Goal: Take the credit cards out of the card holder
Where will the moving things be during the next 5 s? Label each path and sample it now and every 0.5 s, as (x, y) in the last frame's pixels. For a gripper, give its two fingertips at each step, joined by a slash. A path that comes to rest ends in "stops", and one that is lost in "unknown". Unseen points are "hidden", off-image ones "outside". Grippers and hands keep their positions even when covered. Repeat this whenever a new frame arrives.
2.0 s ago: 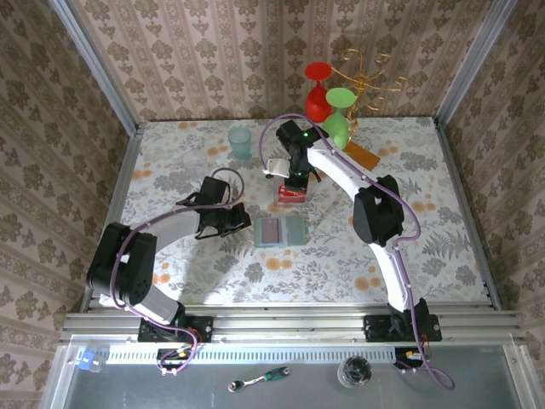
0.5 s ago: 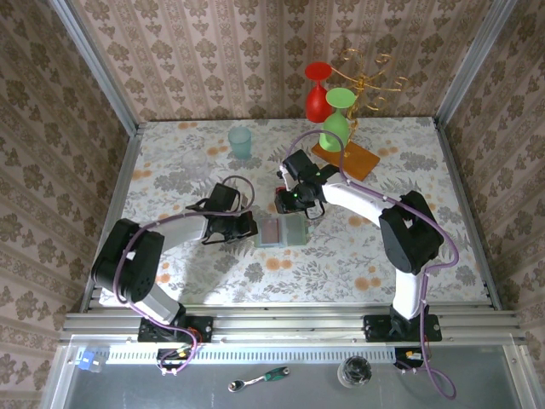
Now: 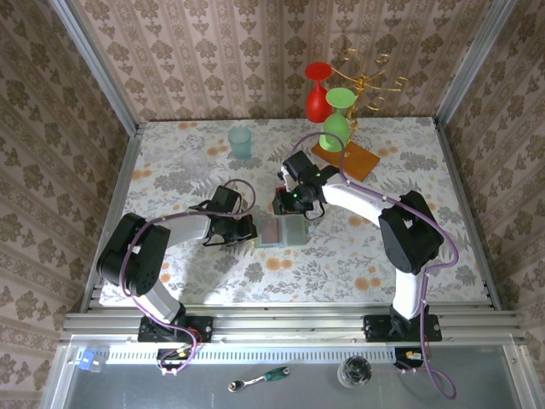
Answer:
robot's left gripper: (255, 236)/(256, 236) (255, 236)/(256, 236) (254, 235)/(255, 235) (255, 235)/(255, 235) (254, 235)/(255, 235) (254, 235)/(254, 235) (256, 229)/(257, 228) (263, 227)/(268, 225) (265, 231)/(271, 228) (267, 229)/(272, 227) (270, 228)/(274, 226)
robot's right gripper: (276, 211)/(284, 210) (268, 221)/(277, 223) (264, 223)/(273, 226) (264, 228)/(273, 230) (269, 228)/(278, 230) (273, 229)/(282, 231) (274, 229)/(282, 231) stops

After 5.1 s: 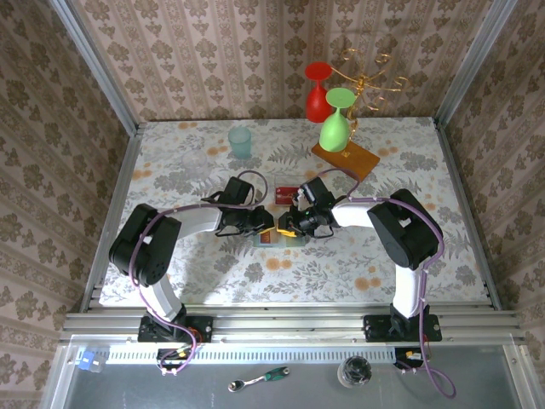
robot's left gripper: (271, 227)/(274, 226) (273, 223)/(276, 222) (282, 220)/(286, 218) (291, 225)/(297, 223) (291, 221)/(299, 217) (273, 217)/(280, 213) (257, 229)/(262, 226) (257, 231)/(260, 230) stops
robot's right gripper: (278, 228)/(283, 231) (282, 219)/(287, 222) (292, 213)/(296, 215) (299, 215)/(304, 217) (299, 214)/(304, 217) (291, 223)/(296, 225) (273, 220)/(278, 222) (270, 224)/(276, 226) (271, 226)/(276, 229) stops

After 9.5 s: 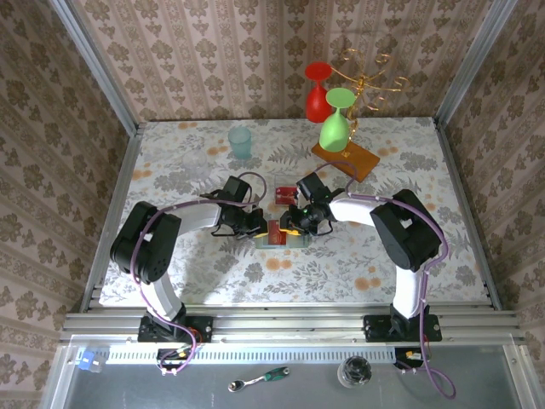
red credit card: (277, 233) (276, 232) (276, 232) (278, 231) (285, 229) (291, 227) (295, 220) (294, 207) (294, 194) (293, 188) (291, 193)
robot's left gripper: (267, 232)/(267, 232) (266, 232)/(267, 232) (266, 232)/(267, 232) (266, 232)/(267, 232) (267, 232)/(267, 232) (267, 232)/(267, 232) (267, 230)/(268, 229) (264, 221)/(264, 220) (258, 216)/(258, 216) (254, 212)/(254, 212) (253, 210)/(253, 210)
robot's right gripper: (281, 228)/(287, 230) (280, 229)/(285, 231) (280, 229)/(283, 231) (281, 229)/(284, 230) (293, 224)/(294, 225) (295, 224)/(296, 225) (298, 211)/(299, 211) (299, 202)/(300, 201) (295, 184)/(295, 183) (293, 185)/(294, 184) (291, 188)/(292, 184)

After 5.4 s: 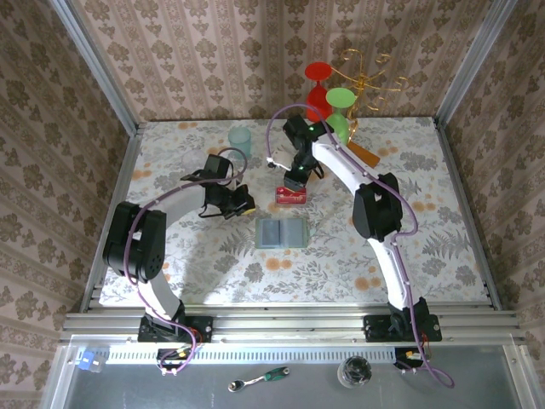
robot's left gripper: (254, 208)/(254, 208) (253, 219)/(253, 219) (256, 230)/(256, 229) (257, 231)/(257, 230) (256, 232)/(257, 231) (256, 232)/(257, 232) (256, 232)/(257, 232) (256, 232)/(257, 232) (255, 232)/(256, 232) (261, 228)/(264, 226) (266, 232)/(270, 230)
robot's right gripper: (290, 188)/(292, 184) (285, 197)/(289, 195) (284, 216)/(286, 216) (279, 219)/(284, 221) (269, 223)/(275, 225) (268, 228)/(275, 230) (270, 231)/(278, 233) (274, 231)/(282, 233) stops

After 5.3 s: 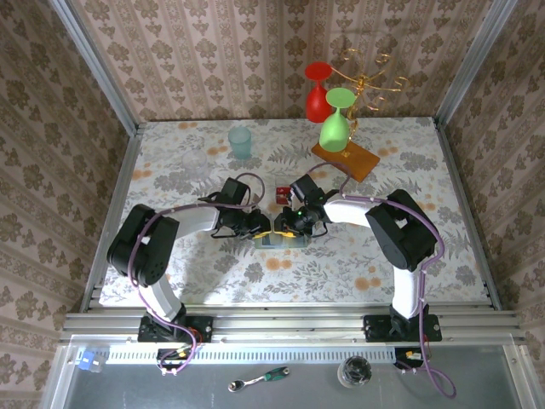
robot's left gripper: (266, 232)/(270, 230) (272, 226)/(275, 225) (284, 224)/(287, 223) (295, 228)/(299, 226) (297, 225)/(301, 223) (281, 223)/(284, 222) (262, 230)/(265, 228) (260, 234)/(262, 232) stops
robot's right gripper: (277, 230)/(283, 232) (280, 228)/(287, 230) (294, 223)/(300, 226) (303, 225)/(310, 228) (304, 225)/(310, 227) (290, 221)/(296, 224) (273, 222)/(279, 224) (273, 226)/(279, 228) stops

